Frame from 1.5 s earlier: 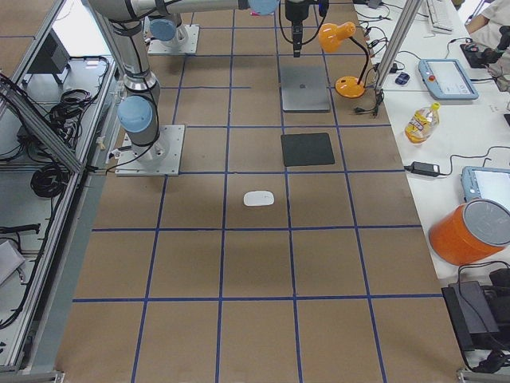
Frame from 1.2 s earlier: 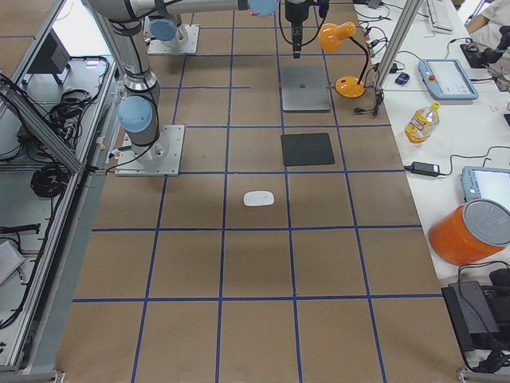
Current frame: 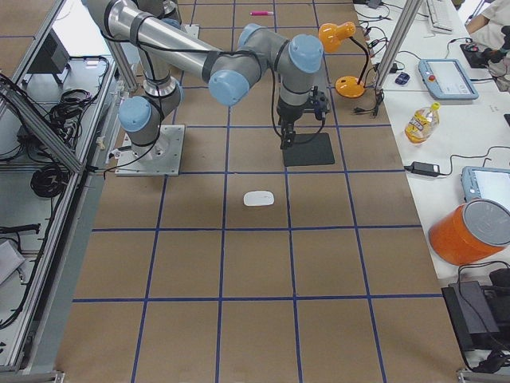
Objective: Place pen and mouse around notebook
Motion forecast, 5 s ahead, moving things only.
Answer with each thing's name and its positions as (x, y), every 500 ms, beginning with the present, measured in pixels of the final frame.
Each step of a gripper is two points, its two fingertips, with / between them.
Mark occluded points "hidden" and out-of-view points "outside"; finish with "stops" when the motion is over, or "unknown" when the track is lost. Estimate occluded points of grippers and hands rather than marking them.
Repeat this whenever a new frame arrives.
white computer mouse: (259, 199) (259, 199) (259, 199) (259, 199) (259, 199) (260, 198) (278, 186) (300, 162) (311, 146) stops
robot's left gripper: outside outside outside outside/(264, 5) (264, 2)/(264, 11) (263, 5)/(264, 13) (264, 9)/(264, 14) stops
robot's right gripper: (280, 130)/(281, 152) (269, 166)/(268, 188) (262, 184)/(261, 204) (258, 190)/(257, 209) (256, 191)/(255, 209) (256, 192)/(255, 205) (276, 179)/(276, 193) (301, 149)/(304, 161) (307, 142)/(309, 153) (306, 139)/(307, 150) (306, 137)/(308, 151)

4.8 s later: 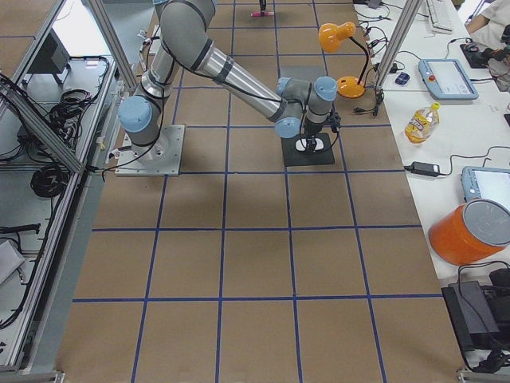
pink pen: (261, 14) hidden hidden hidden (268, 26) (265, 42) (265, 52) (265, 63) (265, 73) (265, 78) (265, 84)
robot's left gripper: (264, 12)/(264, 14) (264, 9)/(265, 10) (267, 5)/(268, 7) (271, 10)/(272, 12) (271, 23)/(273, 24) (265, 41)/(268, 42) (258, 54)/(262, 55) (260, 66)/(264, 66) (267, 75)/(270, 75) (266, 80)/(269, 80) (265, 82)/(268, 83)
robot's right gripper: (306, 139)/(307, 150) (308, 133)/(309, 149) (297, 105)/(298, 122) (286, 55)/(283, 72) (286, 34)/(283, 50) (290, 37)/(288, 53) stops

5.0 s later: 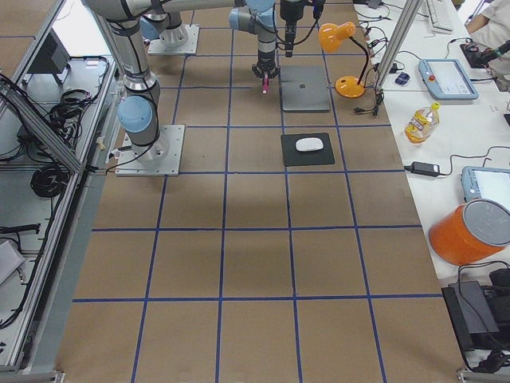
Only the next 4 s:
robot's left gripper: (265, 82)/(268, 83) (261, 80)/(272, 81) (265, 61)/(281, 65) (268, 27)/(280, 36) outside/(275, 5) outside outside outside outside

